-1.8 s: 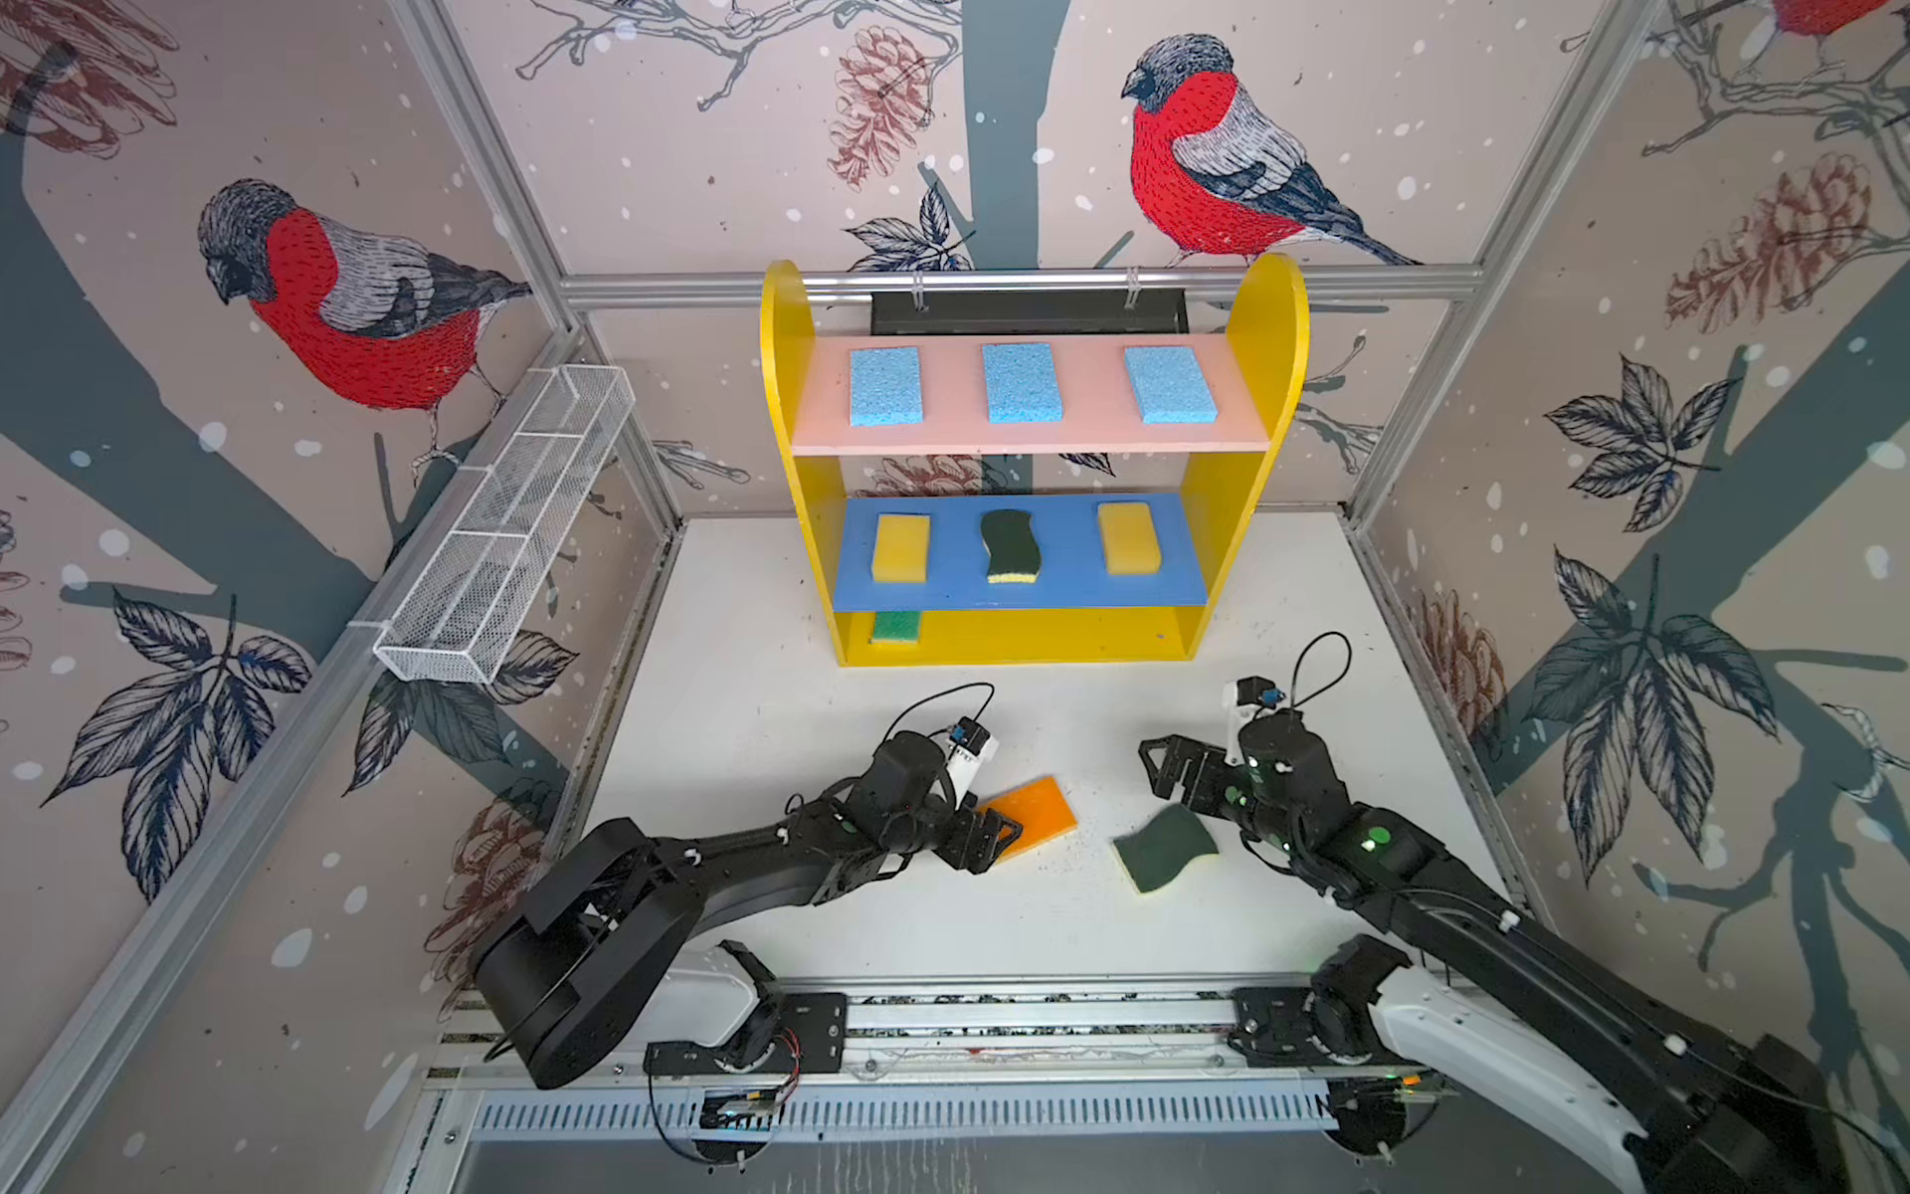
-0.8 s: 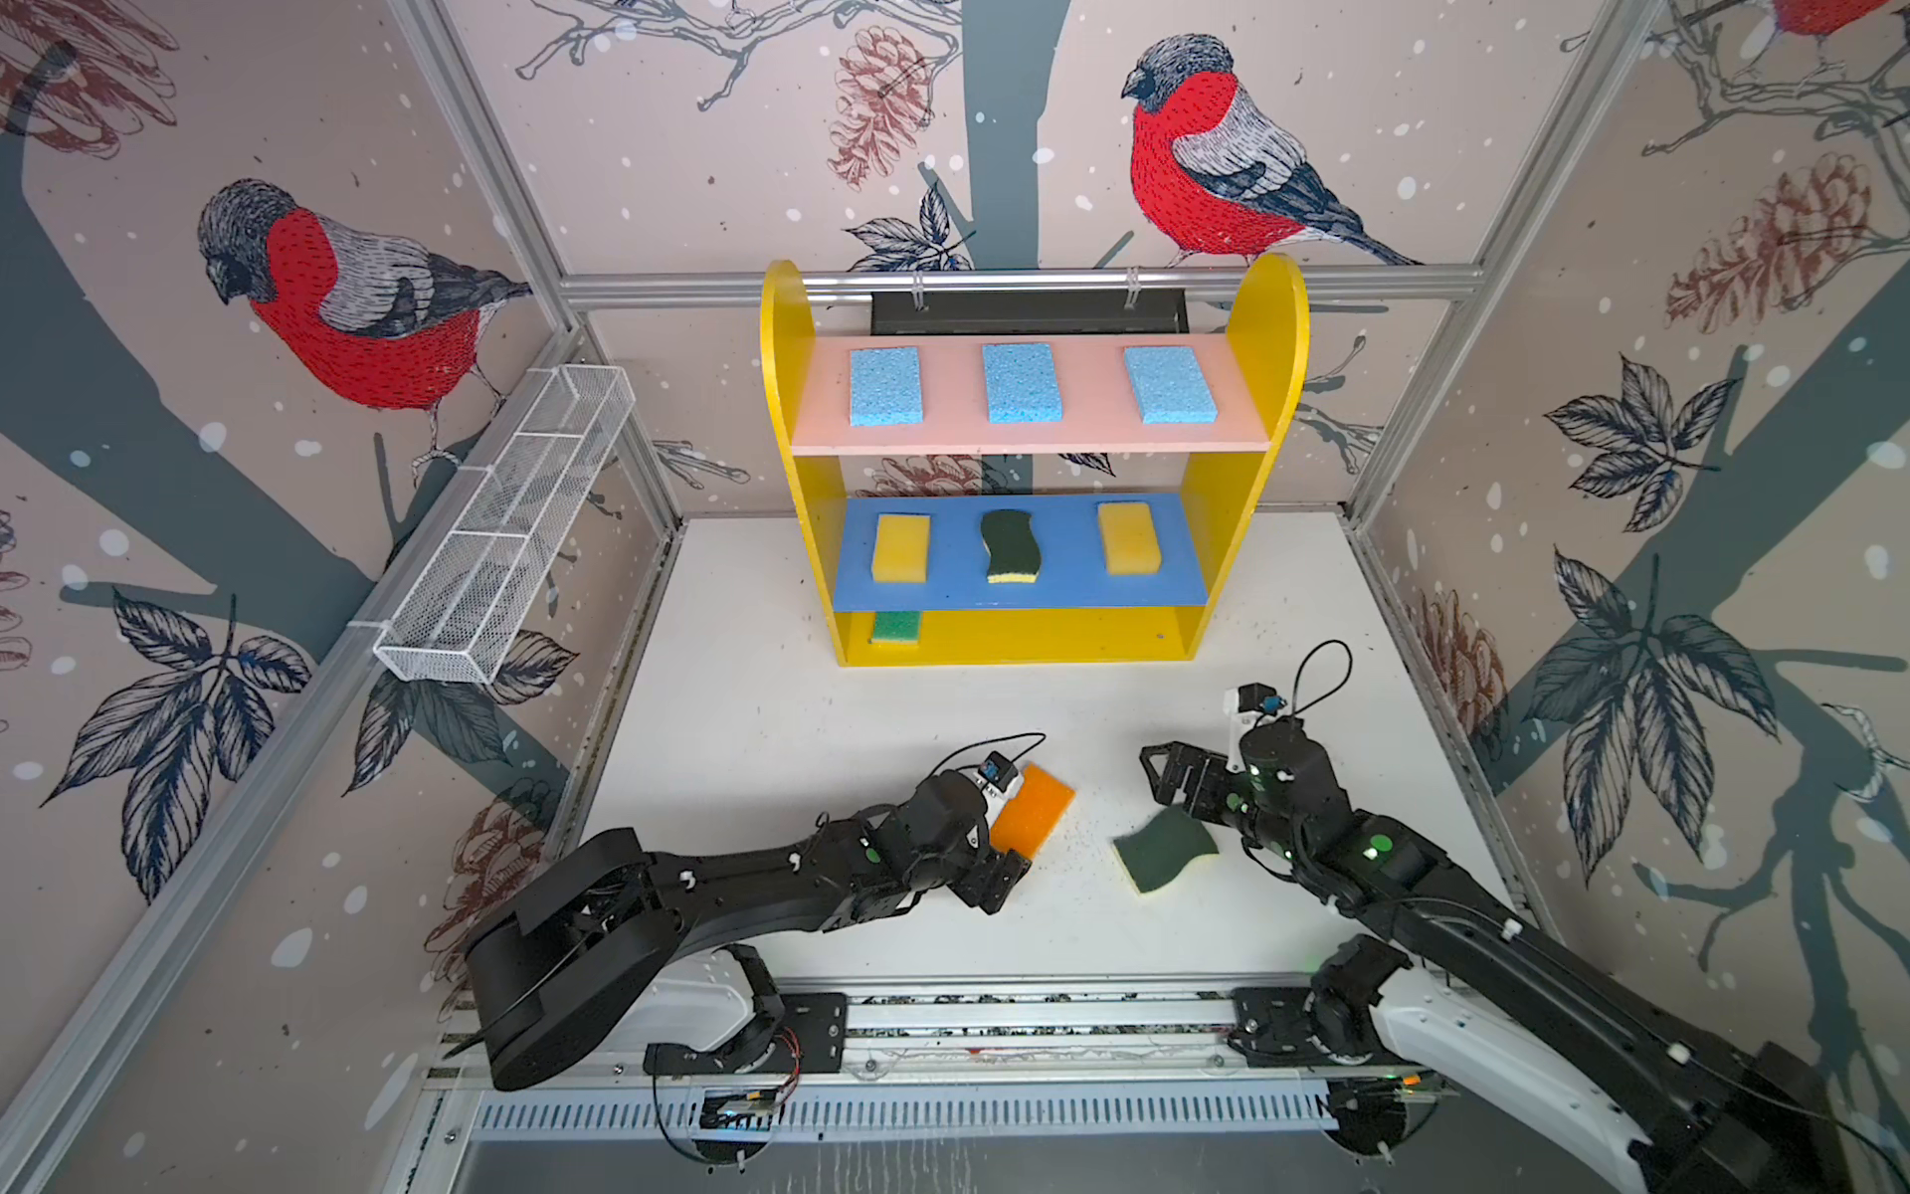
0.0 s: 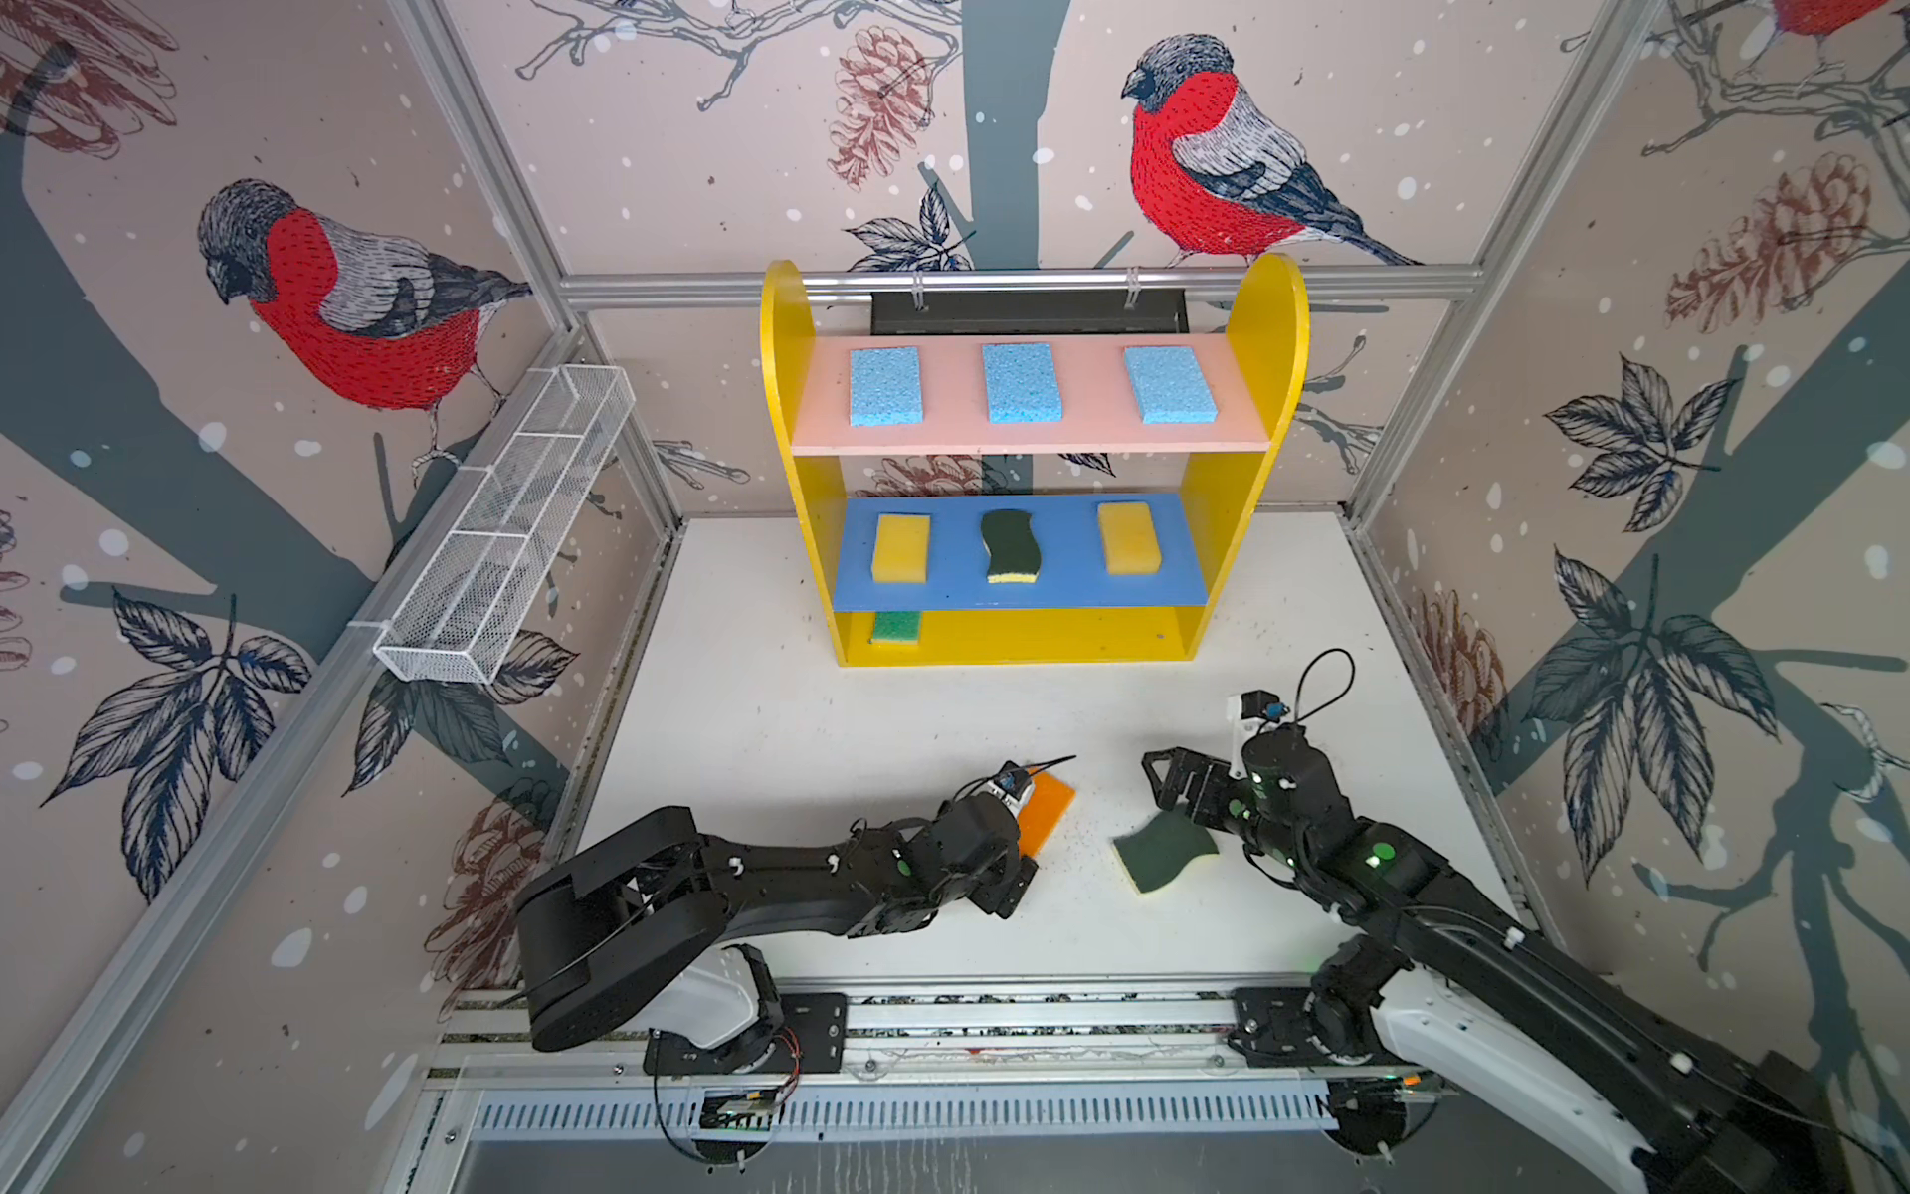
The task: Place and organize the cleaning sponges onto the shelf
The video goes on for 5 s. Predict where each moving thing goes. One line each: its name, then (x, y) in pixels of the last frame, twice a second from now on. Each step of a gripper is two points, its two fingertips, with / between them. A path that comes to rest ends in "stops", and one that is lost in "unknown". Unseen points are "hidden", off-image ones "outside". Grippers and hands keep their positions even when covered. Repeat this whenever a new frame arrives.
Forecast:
orange sponge: (1036, 815) (1036, 815) (1017, 772) (1014, 718) (1015, 672) (1009, 645) (1006, 630) stops
robot's left gripper: (980, 825)/(1031, 866) (993, 825)/(1033, 856) (974, 799)/(1013, 812) (979, 751)/(1019, 754) (987, 706)/(1025, 707) (986, 679)/(1024, 680) (987, 664)/(1026, 664) stops

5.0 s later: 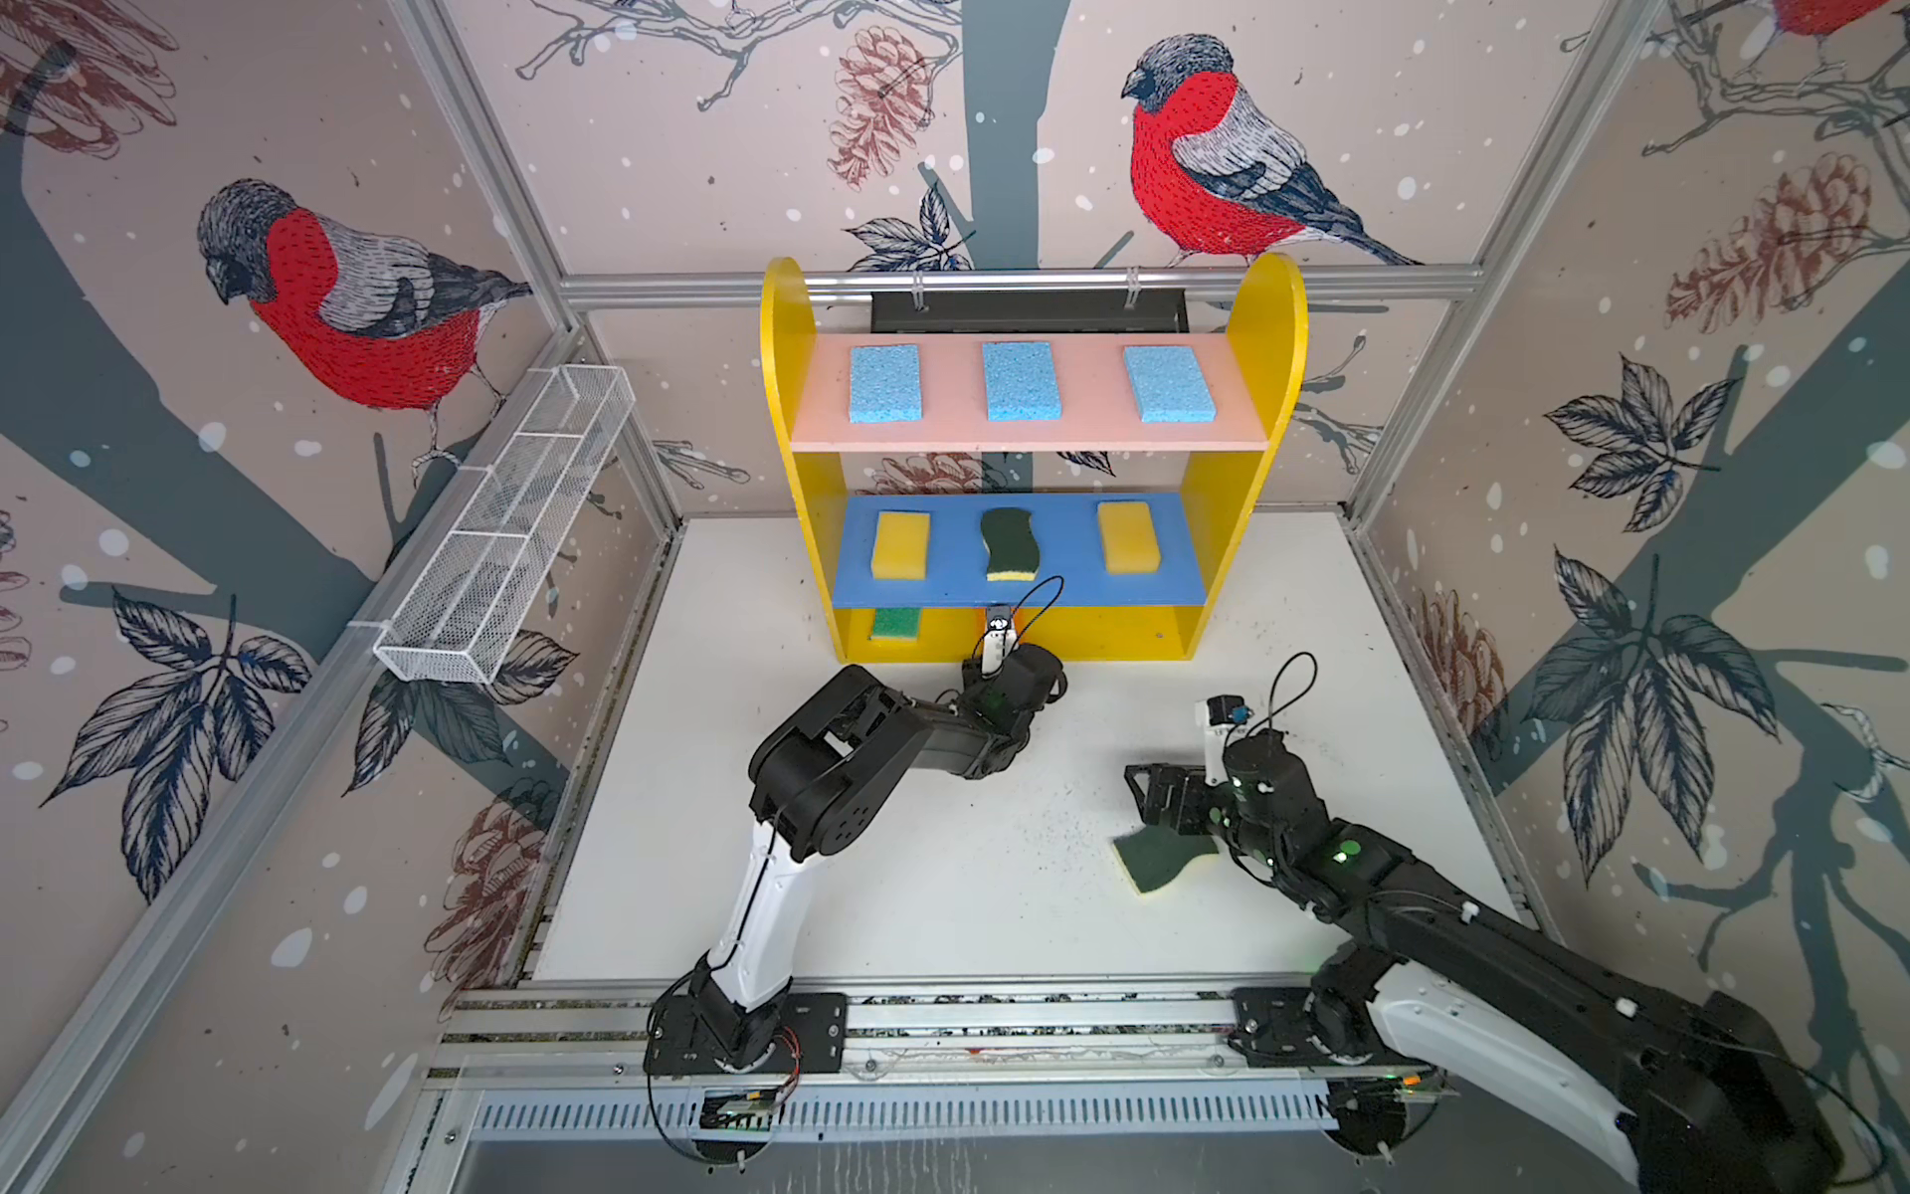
robot's left gripper: (984, 658)/(1026, 656) (984, 659)/(1028, 657) (976, 666)/(1024, 663) (980, 659)/(1024, 656) (984, 643)/(1029, 638) (981, 639)/(1030, 633) (979, 646)/(1031, 641) (970, 658)/(1022, 654) (961, 701)/(1000, 694) (973, 704)/(997, 696) (991, 680)/(1006, 674)

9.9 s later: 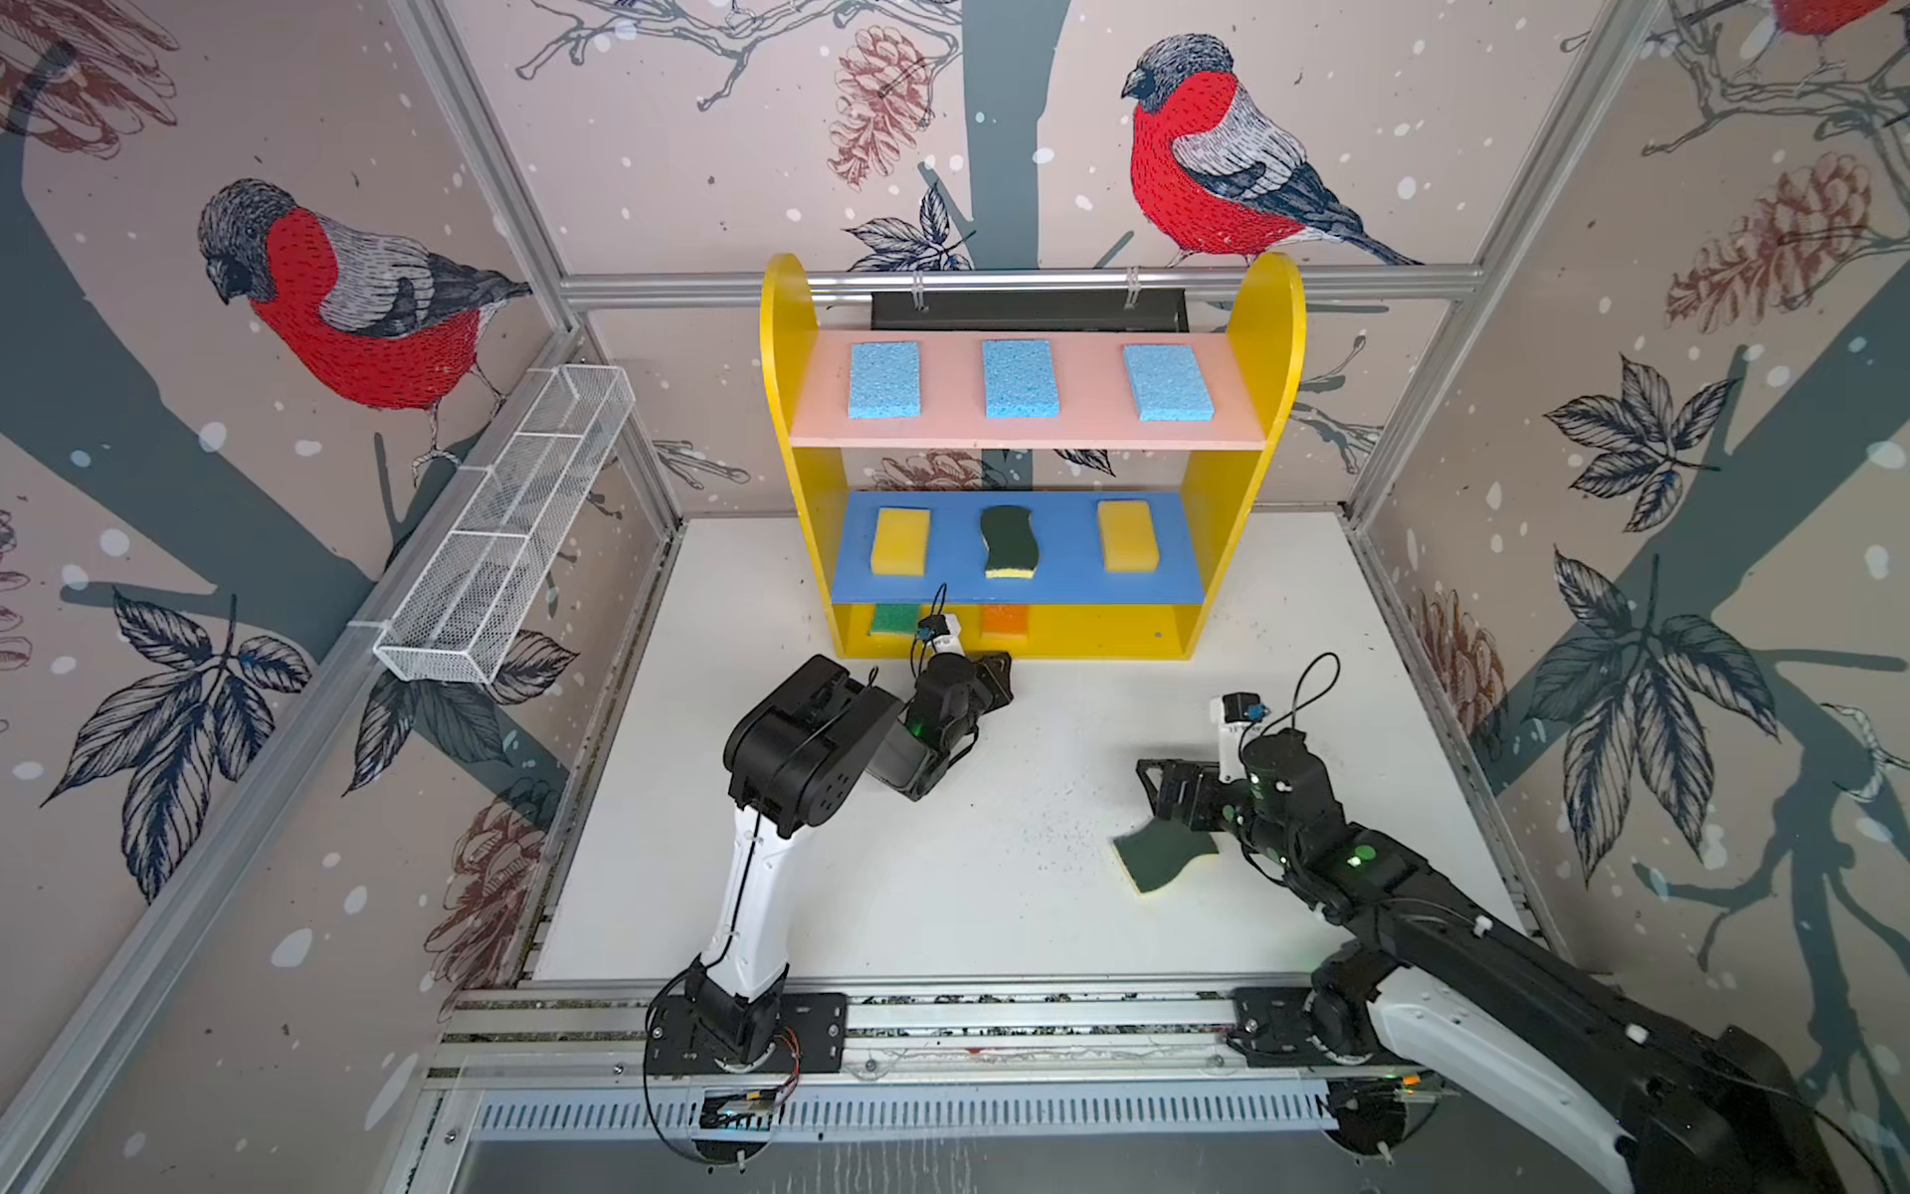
dark green and yellow sponge: (1164, 848) (1164, 848) (1164, 848) (1164, 848) (1164, 848) (1152, 842) (1139, 835) (1128, 811) (1121, 776) (1140, 776) (1140, 776)
robot's left gripper: (1000, 661)/(1009, 657) (994, 671)/(1008, 668) (983, 673)/(1002, 674) (935, 682)/(964, 684) (903, 675)/(934, 676) (882, 688)/(912, 689) (872, 693)/(902, 693) (863, 700)/(892, 699) (854, 700)/(885, 699) (842, 699)/(900, 694) (831, 702)/(890, 693)
robot's right gripper: (1140, 765)/(1203, 767) (1155, 764)/(1221, 775) (1155, 830)/(1207, 846) (1160, 890)/(1197, 904) (1165, 893)/(1194, 906) (1142, 866)/(1170, 876) (1100, 829)/(1127, 835) (1075, 782)/(1101, 785) (1054, 746)/(1111, 748) (1139, 784)/(1216, 790) (1133, 794)/(1208, 794)

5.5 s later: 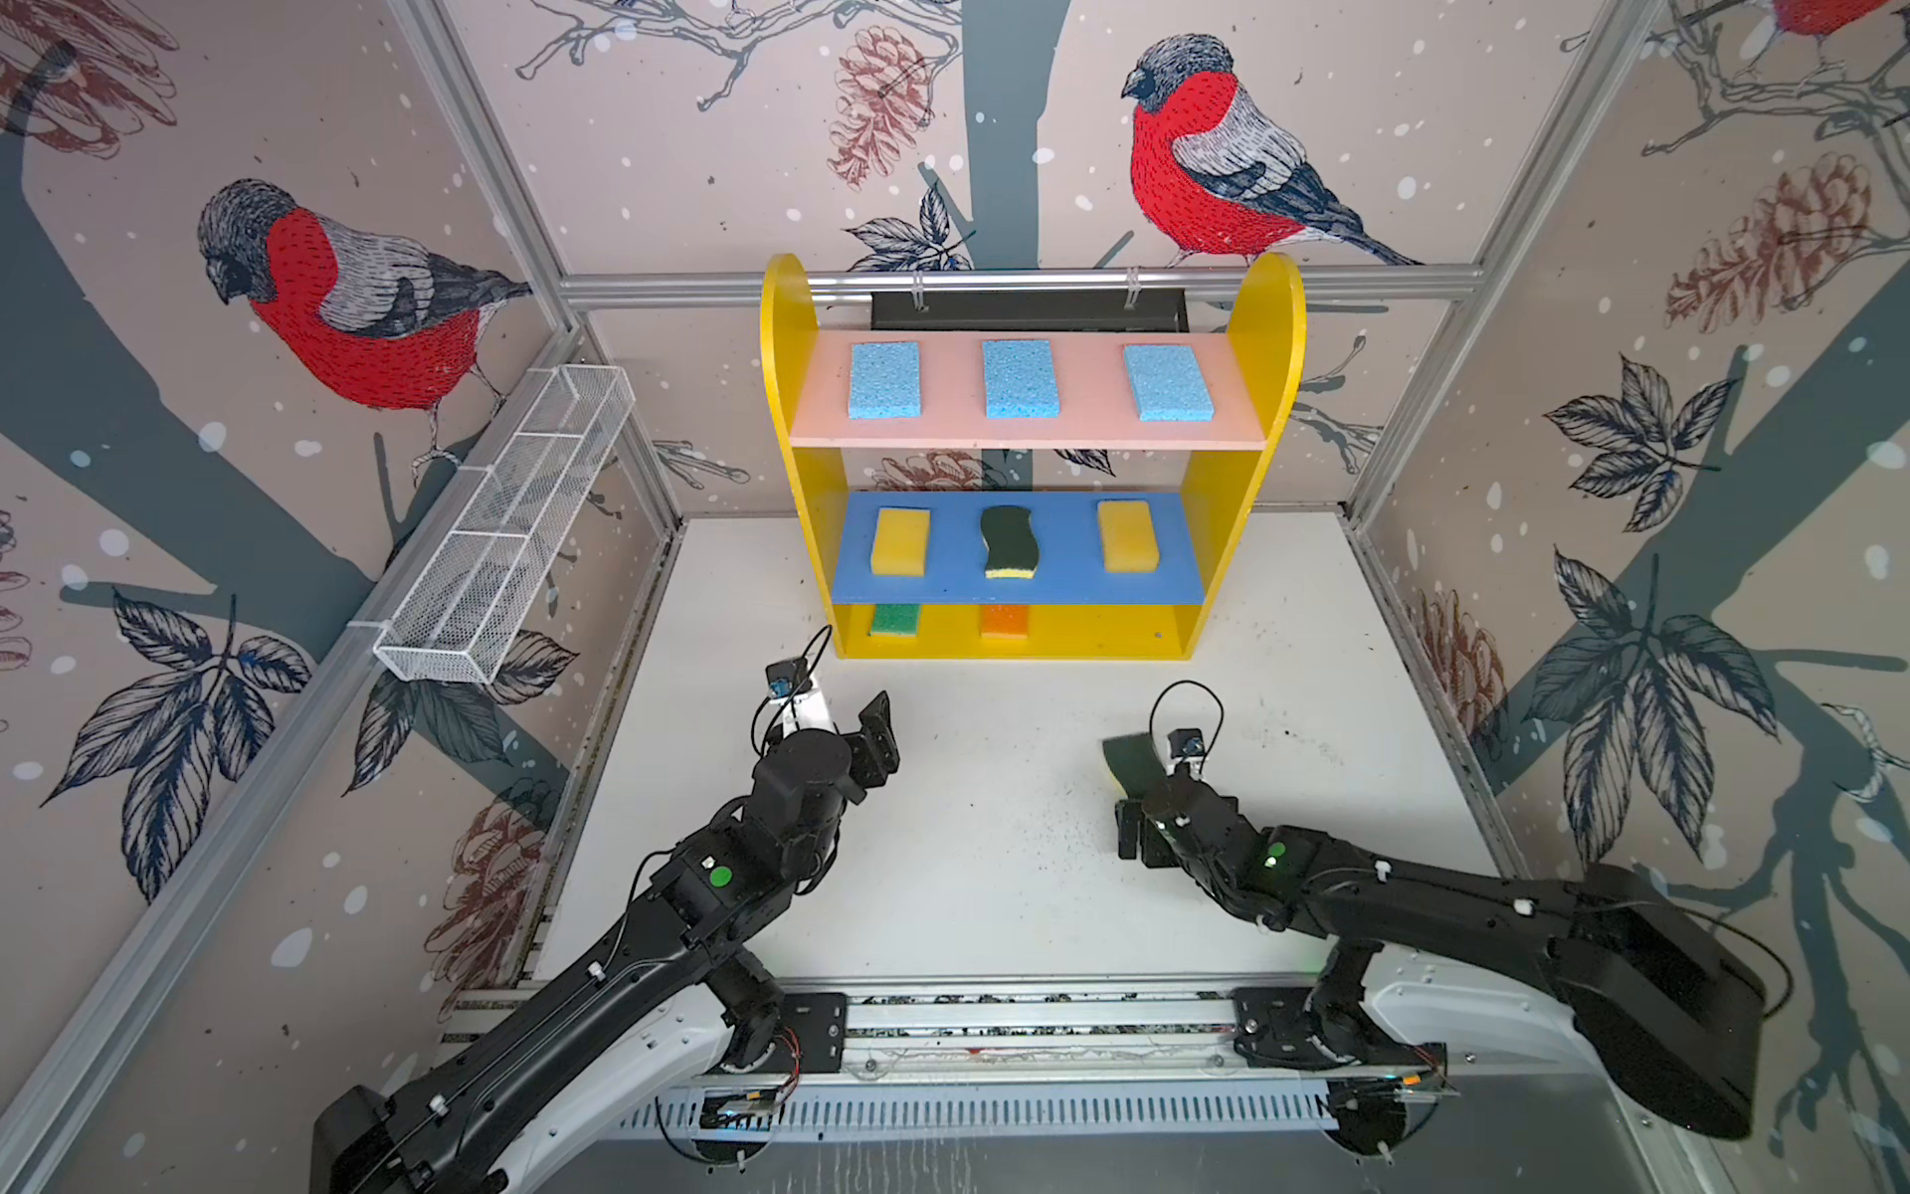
dark green and yellow sponge: (1140, 776) (1134, 773) (1128, 769) (1131, 749) (1136, 705) (1131, 661) (1128, 632) (1128, 623) stops
robot's right gripper: (1118, 809)/(1191, 806) (1103, 805)/(1172, 802) (1105, 806)/(1160, 804) (1114, 790)/(1160, 790) (1123, 741)/(1167, 744) (1112, 698)/(1154, 700) (1105, 672)/(1145, 674) (1109, 667)/(1150, 669) (1116, 661)/(1156, 663) (1110, 637)/(1150, 640) (1104, 630)/(1145, 633)

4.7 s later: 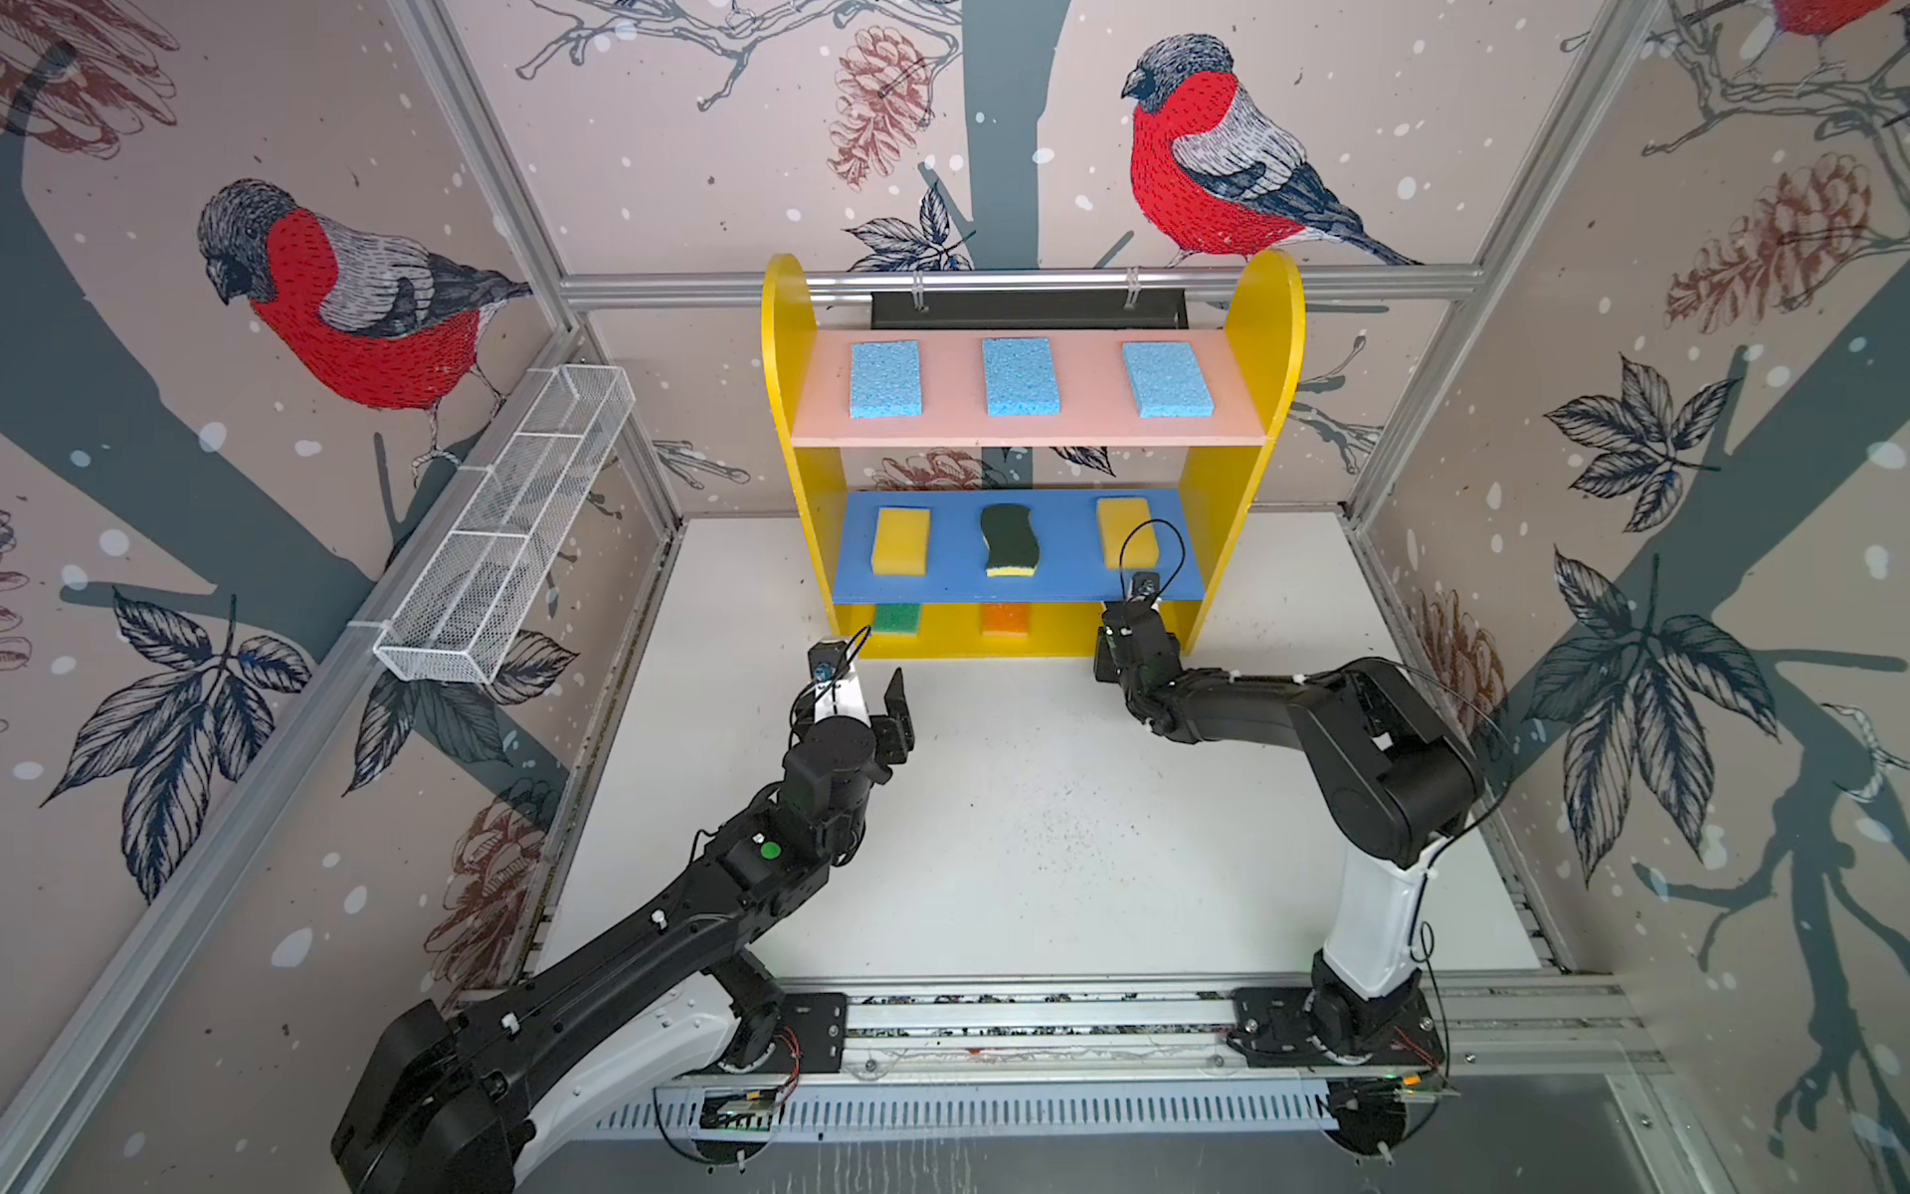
robot's right gripper: (1107, 634)/(1146, 637) (1104, 626)/(1146, 630) (1104, 623)/(1146, 628) (1104, 624)/(1147, 628) (1104, 622)/(1147, 627) (1107, 622)/(1153, 628) (1115, 620)/(1162, 627) (1109, 657)/(1155, 659) (1145, 692)/(1176, 696) (1179, 715)/(1181, 715) (1156, 712)/(1157, 712)

